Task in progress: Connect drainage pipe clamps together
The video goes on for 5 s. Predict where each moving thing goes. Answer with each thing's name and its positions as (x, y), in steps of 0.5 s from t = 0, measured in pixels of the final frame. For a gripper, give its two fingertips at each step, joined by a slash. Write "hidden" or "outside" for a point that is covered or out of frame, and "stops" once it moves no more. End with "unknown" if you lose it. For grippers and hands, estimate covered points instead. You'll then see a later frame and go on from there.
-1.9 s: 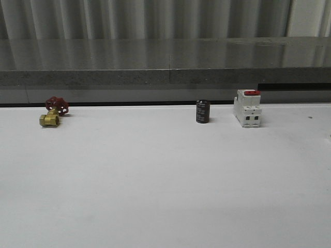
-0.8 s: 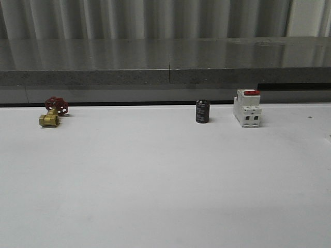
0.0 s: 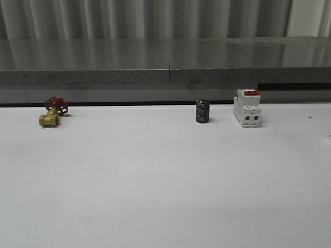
white half-ring pipe clamp: hidden hidden hidden hidden hidden hidden hidden hidden (25, 103) (63, 126) (113, 155)
robot's left gripper: outside outside outside outside outside outside outside outside outside (71, 125)/(80, 124) (94, 159)/(103, 158)

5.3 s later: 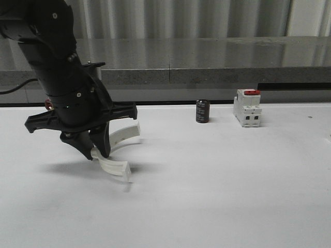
white half-ring pipe clamp: (115, 152) (115, 157) (115, 160) stops
robot's left gripper: (96, 157)/(106, 156) (96, 161)/(105, 161) (85, 159)/(117, 157) (66, 75)/(99, 75) outside outside outside outside stops

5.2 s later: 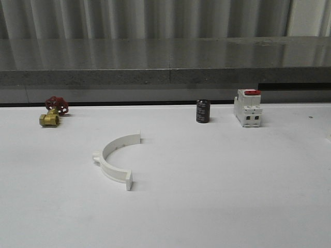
white half-ring pipe clamp: hidden hidden hidden hidden (319, 128) (292, 114) (235, 124) (182, 137) (164, 151) (159, 154) (155, 158)
robot's right gripper: outside outside outside outside outside outside (238, 129)/(252, 130) (188, 131)/(200, 132) (174, 151)/(186, 152) (169, 153)/(181, 155) (166, 159)/(178, 161)

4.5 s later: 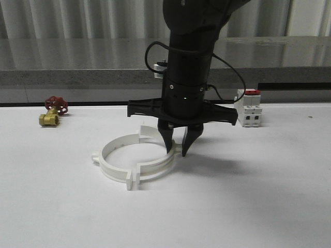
white half-ring pipe clamp: (159, 154) (155, 158) (154, 160) stops
robot's right gripper: (169, 153)/(181, 155) (166, 159)/(178, 161) (151, 157)/(183, 162) (148, 123)/(183, 127) (245, 35)/(281, 37) outside outside outside outside outside outside

